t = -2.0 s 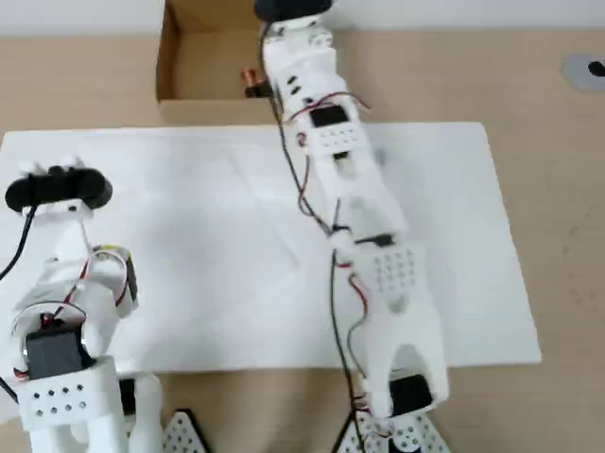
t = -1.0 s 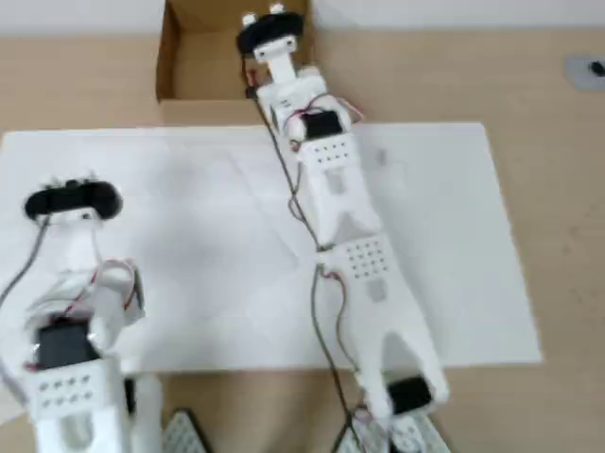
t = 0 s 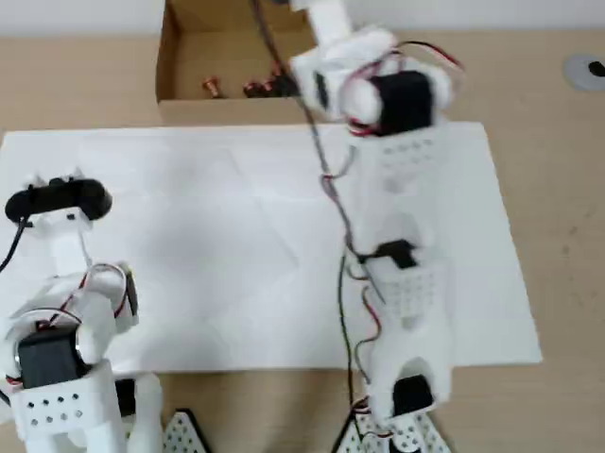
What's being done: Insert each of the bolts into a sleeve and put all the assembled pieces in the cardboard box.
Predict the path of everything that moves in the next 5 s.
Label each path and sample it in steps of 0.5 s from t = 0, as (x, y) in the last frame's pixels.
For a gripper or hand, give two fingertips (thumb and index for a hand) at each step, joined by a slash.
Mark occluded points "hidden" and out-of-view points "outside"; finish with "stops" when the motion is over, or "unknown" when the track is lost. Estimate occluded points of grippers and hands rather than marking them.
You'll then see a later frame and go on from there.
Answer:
left gripper: (87, 273)/(109, 267) (90, 282)/(111, 272) (95, 287)/(116, 276) (103, 294)/(123, 283) (108, 302)/(127, 291) stops
right gripper: (311, 68)/(338, 59) (414, 64)/(445, 61) (431, 147)/(459, 147) (402, 229)/(426, 228) (391, 256)/(413, 256) (386, 272)/(406, 271) stops

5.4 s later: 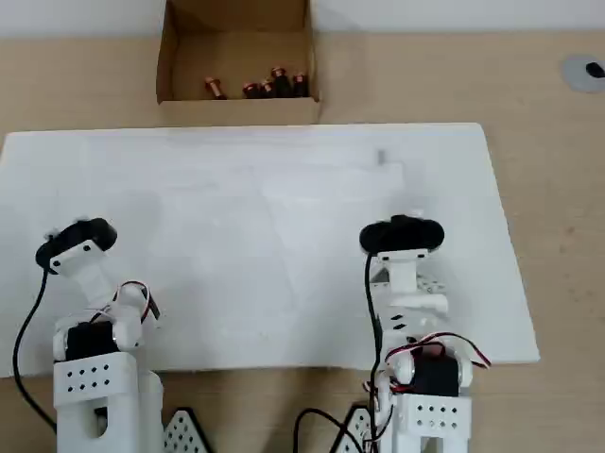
thin white sheet: (137, 272) (139, 273) (141, 273) (142, 274) (156, 268) (184, 261) (198, 259) (209, 256) (217, 253) stops
hand on the left: outside outside outside outside outside (64, 295)/(34, 258) (68, 296)/(49, 274) (67, 299)/(58, 280) (62, 304)/(64, 277) (57, 314)/(61, 290) (51, 324)/(58, 302)

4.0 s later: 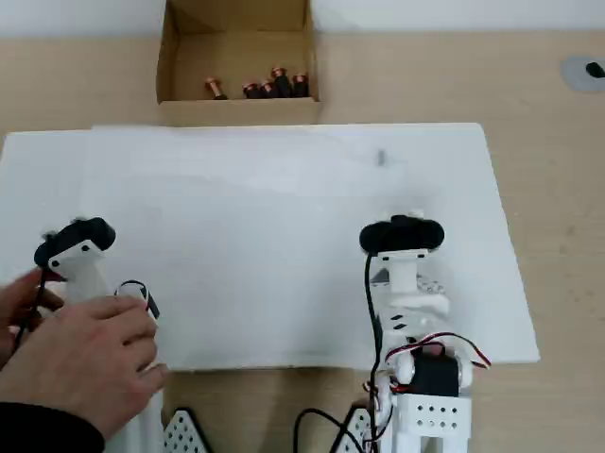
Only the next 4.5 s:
hand on the left: (62, 304)/(64, 277) (57, 314)/(61, 290) (51, 324)/(58, 302) (44, 331)/(47, 311) (38, 330)/(16, 323) outside outside outside outside outside
hand on the right: (58, 331)/(143, 303) (58, 331)/(143, 303) (58, 331)/(144, 303) (58, 331)/(145, 302) (55, 330)/(144, 299) (40, 323)/(135, 281) outside outside outside outside

